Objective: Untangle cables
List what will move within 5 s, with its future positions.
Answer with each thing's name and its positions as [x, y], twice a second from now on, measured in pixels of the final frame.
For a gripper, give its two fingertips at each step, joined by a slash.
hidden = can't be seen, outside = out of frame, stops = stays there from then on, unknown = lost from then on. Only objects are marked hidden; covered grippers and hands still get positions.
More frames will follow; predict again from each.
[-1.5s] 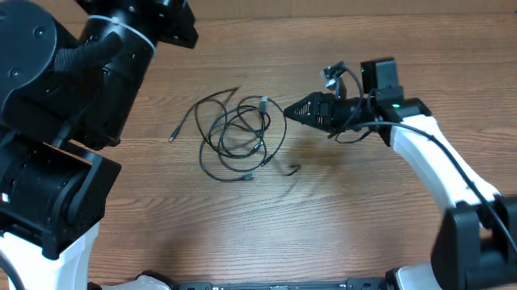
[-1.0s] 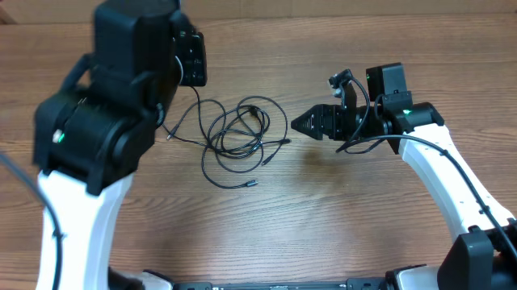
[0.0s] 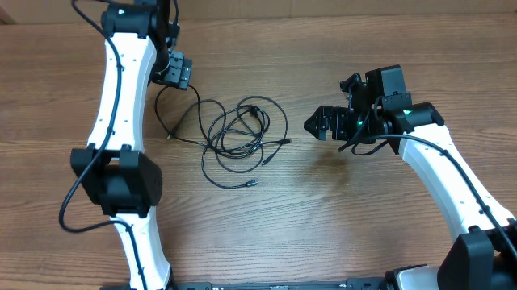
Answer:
black USB cable with dark plugs: [220, 134] [215, 117] [211, 100] [206, 84] [167, 69] [129, 54] [69, 31] [67, 75] [63, 105] [61, 112] [61, 112]
black cable with silver plug: [237, 134] [235, 134] [233, 134] [231, 134] [227, 132] [224, 130] stops
robot's left gripper: [146, 79]/[182, 86] [157, 90]/[189, 98] [177, 96]/[177, 96] [160, 18]/[161, 18] outside outside outside [46, 84]/[46, 84] [14, 114]/[42, 90] [82, 100]/[82, 100] [165, 97]/[181, 86]

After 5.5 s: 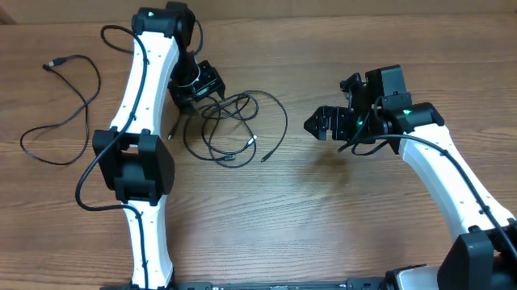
black cable with silver plug: [222, 129] [222, 129] [223, 129] [226, 117] [234, 31] [238, 57] [237, 47] [227, 48] [228, 50] [216, 48] [192, 44]
thin black cable: [230, 126] [230, 126] [231, 126] [235, 123] [222, 76] [221, 93] [221, 96] [221, 100] [222, 101] [234, 106] [253, 114]
robot's left gripper: [198, 116]/[223, 100] [206, 124]/[228, 102] [218, 124]/[230, 111] [230, 98]/[230, 98] outside outside outside outside [211, 1]/[211, 1] [217, 2]/[217, 2] outside
robot's right gripper: [308, 125]/[340, 131] [308, 125]/[340, 131] [308, 125]/[340, 131] [308, 125]/[340, 131] [308, 125]/[340, 131] [308, 124]/[340, 130] [286, 124]/[301, 121] [250, 114]/[268, 96] [237, 104]/[262, 90] [249, 95]/[250, 95] [233, 120]/[233, 120]

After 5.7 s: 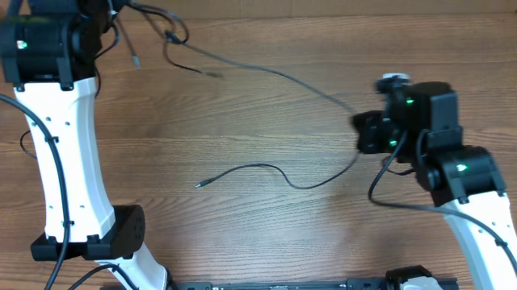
black cable with silver plug: [158, 39] [109, 79] [120, 69] [109, 61] [105, 60] stops
thin black cable: [279, 125] [343, 149] [335, 157] [323, 153] [274, 152] [248, 169] [247, 180] [247, 179] [247, 179] [239, 172] [212, 147]
robot's left gripper: outside [77, 4]/[77, 4] [78, 24]/[78, 24] [52, 77]/[80, 58] [87, 69]/[109, 52] [96, 80]/[120, 60] [168, 93]/[187, 86] [239, 144]/[260, 145] [251, 177]/[262, 181] [224, 167]/[224, 167] [168, 152]/[169, 152]
robot's right gripper: [363, 121]/[363, 121] [423, 122]/[423, 122] [369, 117]/[369, 117] [336, 112]/[336, 112] [234, 119]/[234, 119] [197, 137]/[215, 128] [292, 113]/[315, 131] [341, 118]/[365, 143] stops

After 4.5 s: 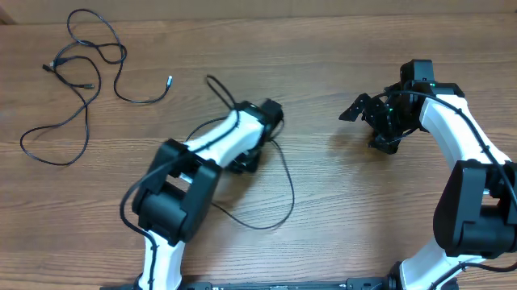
thin black cable: [239, 172] [212, 147] [212, 144] [213, 139] stops
robot's left gripper: [224, 167]/[224, 167] [168, 152]/[169, 152] [173, 135]/[179, 133] [156, 123]/[194, 111] [156, 123]/[194, 111] [142, 84]/[184, 73] [157, 110]/[196, 106] [155, 149]/[194, 147] [152, 176]/[191, 173] [143, 171]/[185, 170] [143, 171]/[185, 170]
robot's right gripper: [343, 119]/[368, 143] [343, 118]/[368, 142] [345, 118]/[371, 140] [346, 112]/[373, 133] stops

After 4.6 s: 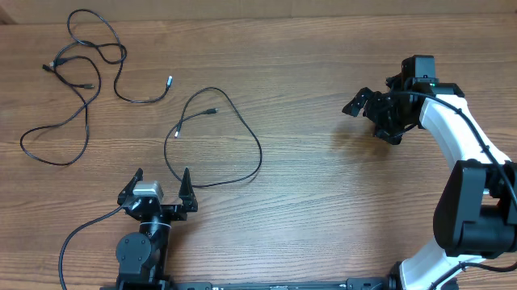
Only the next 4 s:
robot's right gripper: [346, 111]/[373, 133] [346, 111]/[373, 133] [344, 107]/[372, 128] [354, 92]/[389, 101] [388, 175]/[431, 162] [391, 189]/[437, 165] [378, 178]/[428, 154] [358, 166]/[398, 155] [358, 167]/[397, 160]

